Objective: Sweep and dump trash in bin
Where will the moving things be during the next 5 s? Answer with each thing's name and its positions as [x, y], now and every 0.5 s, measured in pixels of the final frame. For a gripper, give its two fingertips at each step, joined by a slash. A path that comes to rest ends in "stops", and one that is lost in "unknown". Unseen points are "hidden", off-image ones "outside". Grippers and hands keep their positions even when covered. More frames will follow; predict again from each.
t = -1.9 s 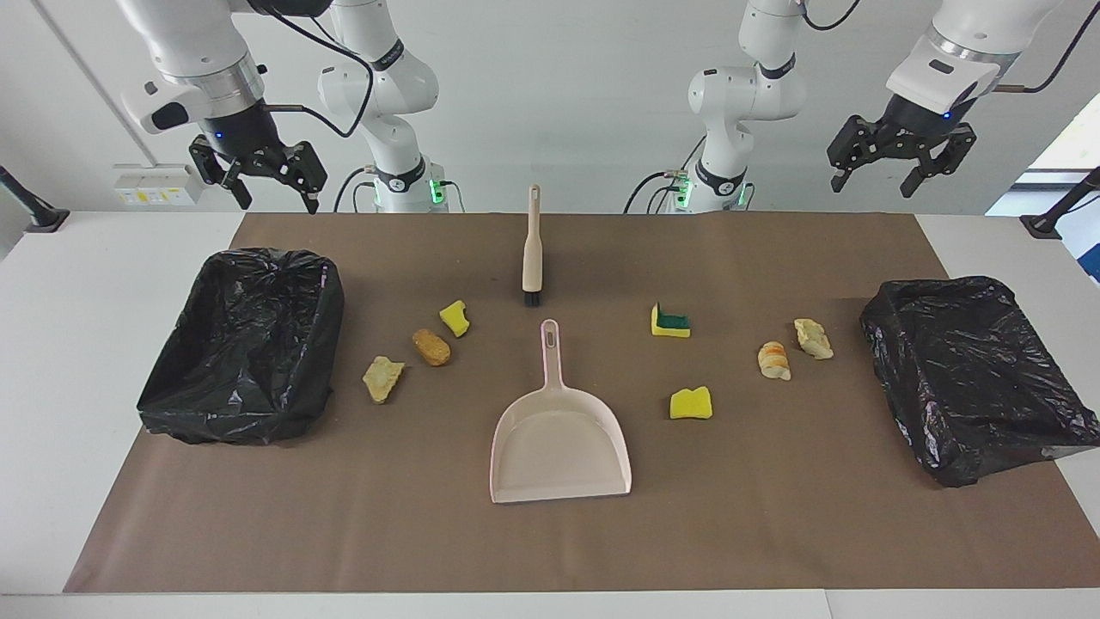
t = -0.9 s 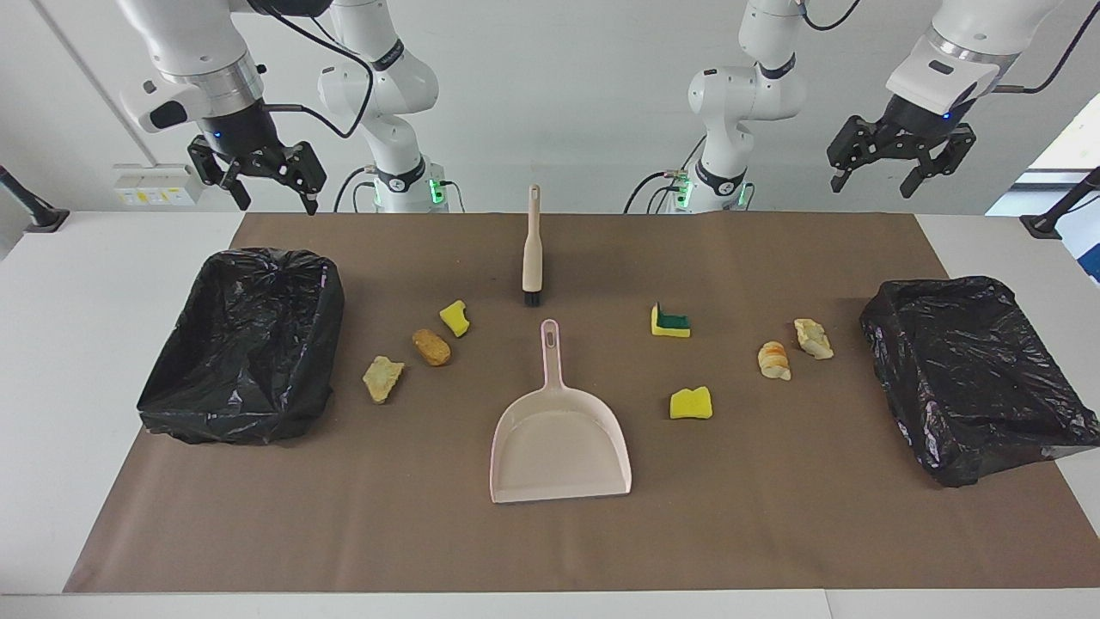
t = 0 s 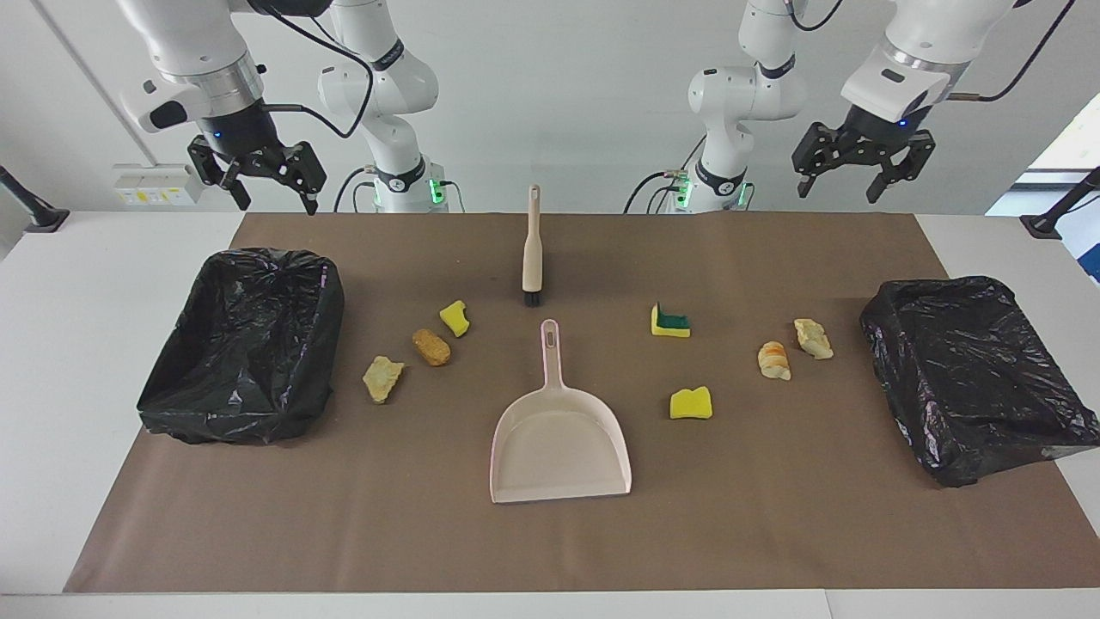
wooden-handled brush: [533, 253] [533, 253] [533, 253] [533, 253] [533, 253] [533, 253] [534, 254] [560, 262] [622, 289] [674, 314] [725, 332]
green and yellow sponge: [670, 322] [670, 322] [670, 322] [670, 322] [670, 322] [670, 322] [670, 322] [670, 322] [670, 322] [700, 339] [746, 358]
robot's left gripper: [764, 200]/[826, 204] [628, 209]/[682, 212] [559, 205]/[606, 210] [524, 206]/[565, 212] [515, 212]/[548, 216] [520, 219]/[548, 222] [531, 228]/[542, 229] [567, 237]/[578, 236] [619, 257]/[630, 256] [679, 282]/[691, 281] [724, 291]/[737, 290]
robot's right gripper: [250, 207]/[312, 211] [250, 207]/[312, 211] [250, 207]/[312, 211] [250, 207]/[312, 211] [253, 202]/[314, 206] [263, 201]/[324, 204] [324, 272]/[384, 271] [385, 317]/[441, 318] [448, 333]/[500, 335] [480, 335]/[531, 335] [520, 341]/[567, 337]

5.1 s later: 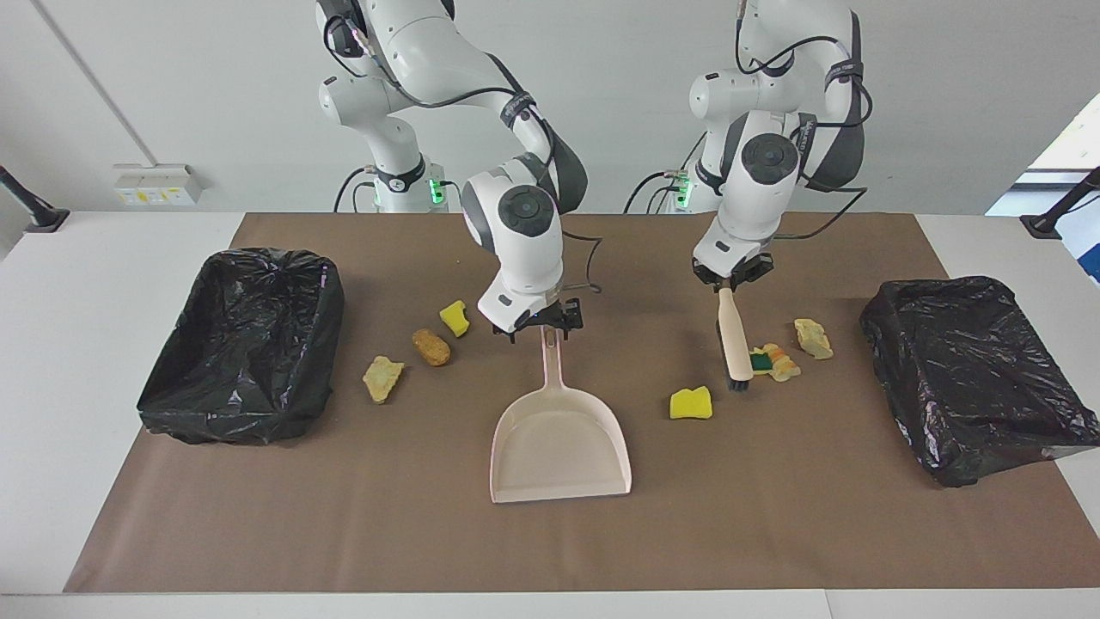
wooden-handled brush: [734, 335] [736, 368] [706, 377] [683, 378] [695, 328] [720, 315] [838, 319] [854, 323] [808, 327] [728, 335] [664, 328]
pink dustpan: [559, 435] [559, 435] [561, 439] [563, 431] [558, 356] [566, 332] [582, 312] [593, 330] stops
yellow sponge with green underside: [691, 404] [691, 404] [695, 397] [700, 386] [712, 357] [703, 351] [699, 363] [699, 363] [682, 361] [650, 357] [609, 348]
green and yellow sponge: [754, 361] [741, 368] [738, 370] [737, 370] [744, 363] [744, 363] [742, 363] [742, 363] [721, 373] [681, 391] [659, 399]
small croissant: [780, 363] [779, 363] [779, 363] [779, 363] [779, 363] [779, 363] [779, 363] [779, 363] [748, 366] [692, 372] [636, 366]
pale bread piece: [813, 339] [813, 339] [813, 339] [813, 339] [813, 339] [813, 339] [813, 339] [813, 339] [774, 339] [703, 340] [642, 331]
robot's left gripper: [728, 293]/[741, 293] [702, 340]/[714, 339] [653, 376]/[663, 372] [652, 329]/[662, 324] [668, 294]/[679, 290] [724, 260]/[736, 257] [815, 283]/[828, 280] [817, 291]/[829, 287] [772, 301]/[785, 298] [719, 306]/[732, 305] [641, 285]/[653, 286]
robot's right gripper: [523, 342]/[570, 338] [530, 345]/[570, 341] [541, 348]/[558, 346] [508, 336]/[525, 330] [483, 287]/[495, 276] [478, 282]/[484, 268] [500, 282]/[505, 269] [511, 306]/[515, 293] stops

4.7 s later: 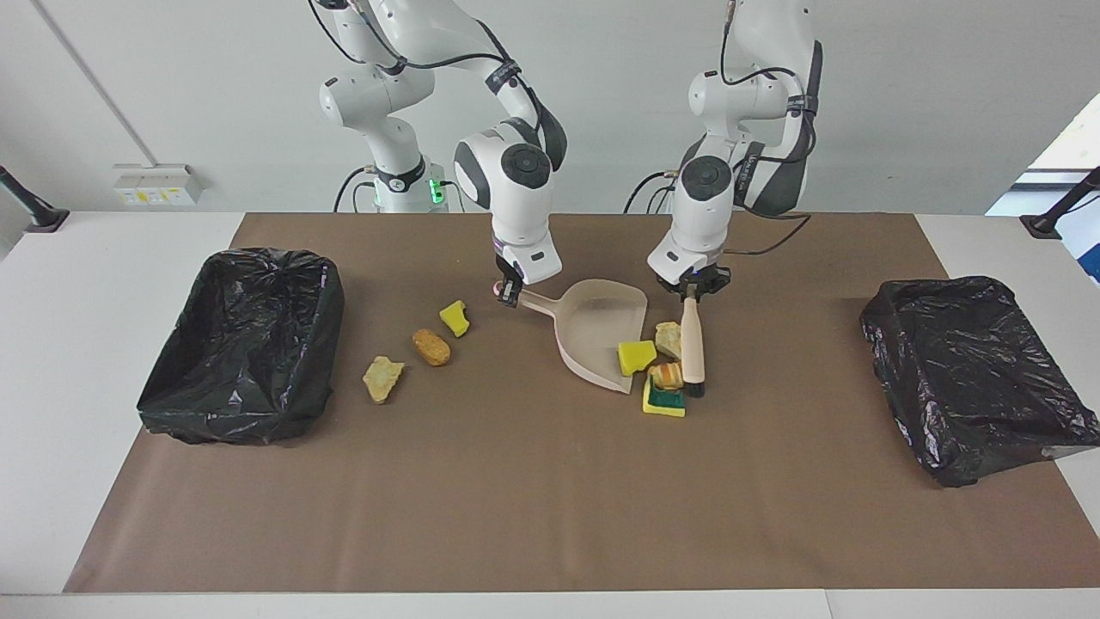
wooden-handled brush: [691, 339] [641, 320] [631, 311] [670, 358] [703, 397] [686, 377] [662, 342] [636, 312] [657, 315] [679, 305] [664, 280]
pink dustpan: [595, 328] [595, 328] [595, 328] [595, 328] [595, 328] [595, 328] [595, 328] [595, 328] [595, 328] [578, 328] [540, 327]
yellow sponge with green underside: [636, 356] [586, 341] [579, 334] [579, 334] [579, 334] [579, 334] [579, 331] [580, 314] [581, 309] [564, 307] [528, 303]
green and yellow sponge: [663, 399] [655, 399] [655, 399] [655, 399] [654, 399] [649, 394] [627, 366] [603, 342] [601, 350] [585, 358] [544, 360]
small croissant: [667, 375] [610, 358] [598, 359] [601, 361] [603, 363] [603, 363] [599, 358] [581, 339] [580, 336] [562, 335] [520, 333]
pale bread piece: [670, 340] [619, 323] [612, 320] [612, 320] [612, 320] [612, 320] [612, 319] [613, 312] [615, 308] [600, 309] [567, 310]
robot's left gripper: [681, 299]/[693, 300] [625, 273]/[637, 275] [641, 284]/[653, 286] [698, 333]/[712, 336] [720, 351]/[733, 356] [695, 324]/[707, 330] [668, 282]/[679, 288] [644, 263]/[655, 267] [673, 277]/[686, 281] [694, 260]/[707, 261] [639, 235]/[652, 235]
robot's right gripper: [511, 305]/[516, 292] [511, 305]/[516, 292] [511, 305]/[516, 292] [511, 305]/[516, 292] [511, 305]/[516, 292] [511, 305]/[516, 292] [511, 305]/[516, 292] [511, 305]/[516, 292] [511, 305]/[516, 292] [498, 299]/[504, 286] [449, 282]/[459, 270]

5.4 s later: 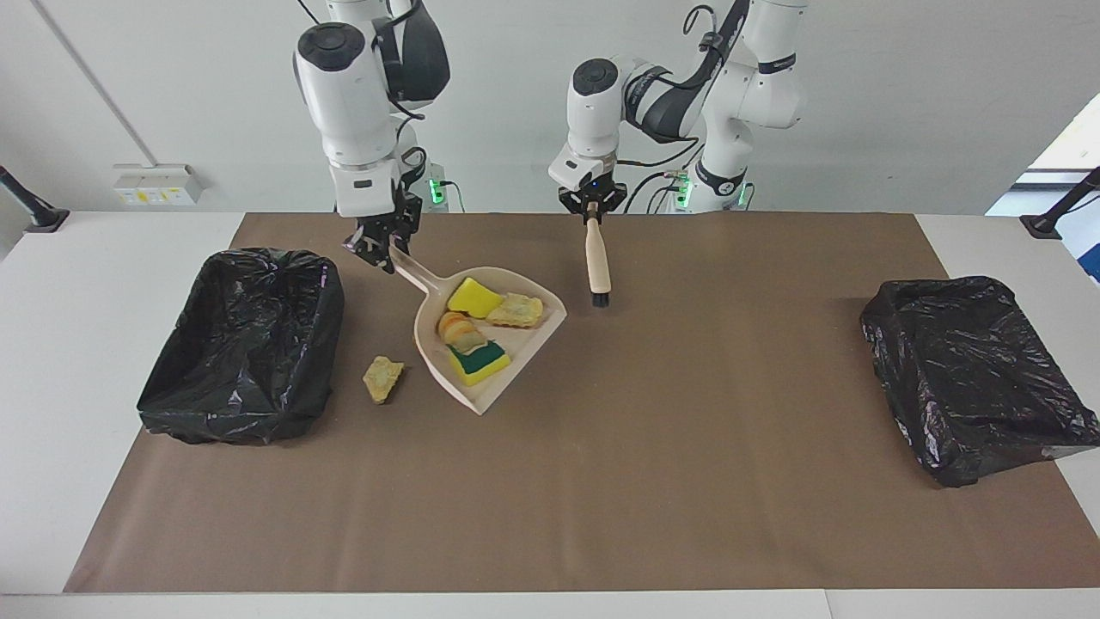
pink dustpan: [479, 328] [356, 331] [256, 309] [158, 296] [136, 294] [129, 296] [121, 299] [112, 305] [148, 315] [243, 333] [386, 364]
yellow sponge with green underside: [474, 299] [358, 298] [262, 275] [168, 264] [164, 270] [184, 281] [194, 294] [243, 318] [251, 322] hidden [251, 322]
green and yellow sponge: [481, 361] [345, 364] [245, 339] [160, 325] [193, 334] [225, 352] [225, 352] [225, 352] [225, 352] hidden [225, 352]
small croissant: [459, 330] [337, 330] [238, 306] [146, 295] [180, 306] [221, 321] [210, 324] [210, 325] [210, 325] hidden [210, 325]
pale bread piece: [516, 311] [397, 313] [300, 291] [211, 280] [207, 283] [228, 291] [226, 292] [224, 292] [223, 292] hidden [223, 292]
robot's left gripper: [582, 221]/[594, 221] [572, 215]/[582, 214] [570, 220]/[587, 219] [579, 224]/[624, 225] [633, 211]/[688, 214] [683, 206]/[742, 209] [785, 197]/[847, 201] [807, 187]/[870, 191] [827, 183]/[891, 188] stops
robot's right gripper: [381, 269]/[395, 258] [268, 263]/[285, 252] [137, 227]/[156, 216] [41, 223]/[61, 213] [21, 226]/[38, 214] [4, 230]/[19, 217] outside/[8, 217] outside/[1, 217] [28, 224]/[49, 214] [171, 240]/[193, 232] [358, 261]/[378, 258]

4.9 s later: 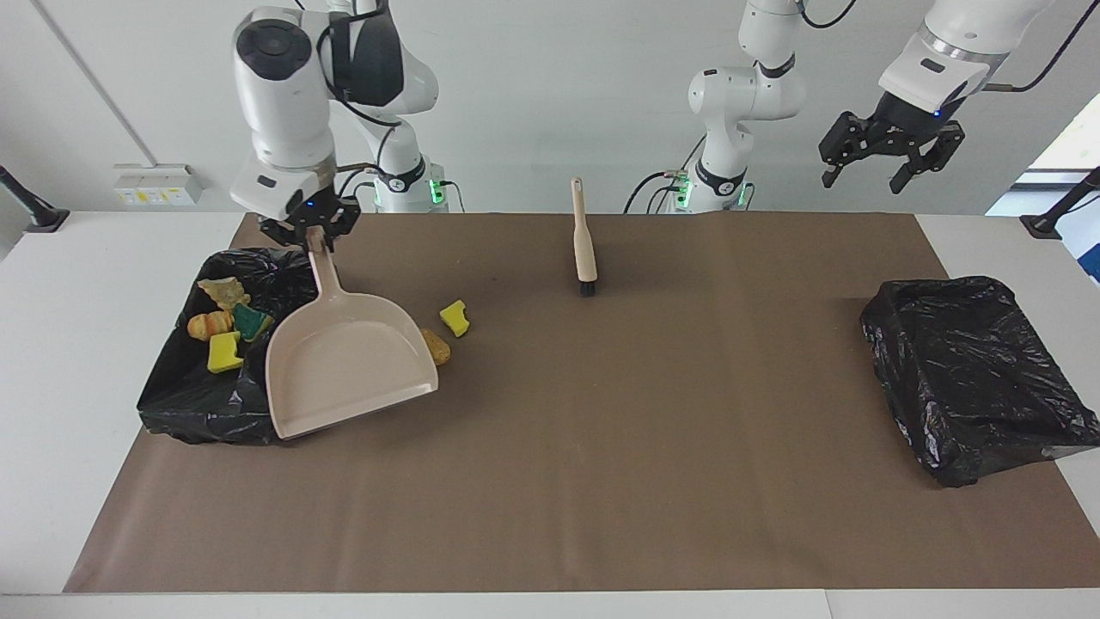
pink dustpan: [347, 356] [500, 387] [590, 402] [606, 410] stops
robot's left gripper: [831, 183]/[894, 188] [831, 183]/[894, 188] [831, 183]/[894, 187] [831, 183]/[894, 187] [831, 183]/[894, 187] [829, 181]/[892, 185] [802, 206]/[866, 212] [674, 291]/[731, 296] [594, 344]/[643, 351] [576, 347]/[624, 354] [578, 348]/[623, 353]
robot's right gripper: [305, 253]/[326, 248] [476, 290]/[493, 288] [584, 308]/[600, 308] [592, 326]/[609, 325] [584, 330]/[605, 329] [559, 315]/[607, 312] [533, 232]/[583, 227] [548, 189]/[591, 182] [556, 193]/[596, 190] [558, 198]/[596, 196] [561, 204]/[594, 202]

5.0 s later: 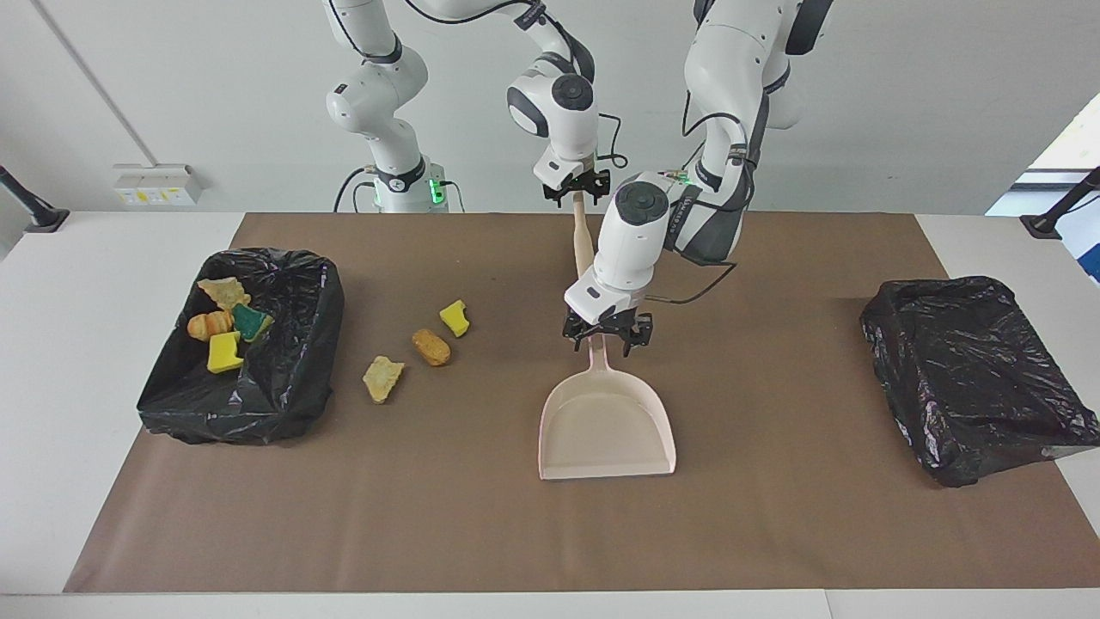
wooden-handled brush: [584, 246] [583, 246] [560, 236] [529, 233] [446, 279] [386, 329] [387, 346] [406, 330] [382, 320] [414, 320] [454, 306]
pink dustpan: [605, 418] [605, 418] [607, 418] [609, 414] [617, 389] [600, 356] [579, 317] [576, 298] stops
pale yellow bread chunk: [382, 378] [382, 378] [382, 378] [382, 378] [382, 378] [382, 378] [390, 370] [415, 357] [433, 349] [449, 340] [483, 324]
brown nugget: [431, 347] [431, 347] [431, 347] [431, 347] [431, 347] [431, 347] [436, 344] [448, 337] [463, 330] [474, 321] [505, 304]
small yellow sponge piece: [454, 318] [454, 318] [454, 318] [454, 318] [454, 318] [454, 318] [454, 318] [457, 315] [464, 309] [470, 302] [478, 294]
robot's left gripper: [578, 348]/[623, 353] [582, 349]/[620, 353] [593, 353]/[609, 355] [631, 345]/[647, 351] [670, 327]/[683, 338] [661, 315]/[671, 328] [629, 276]/[635, 288] [629, 260]/[635, 272] stops
robot's right gripper: [561, 204]/[594, 202] [573, 207]/[584, 206] [570, 203]/[581, 203] [520, 186]/[531, 186] [437, 219]/[450, 220] [355, 283]/[369, 283] [362, 302]/[375, 301] [421, 274]/[433, 272] [367, 266]/[380, 264] [385, 270]/[398, 268] [432, 257]/[443, 254]

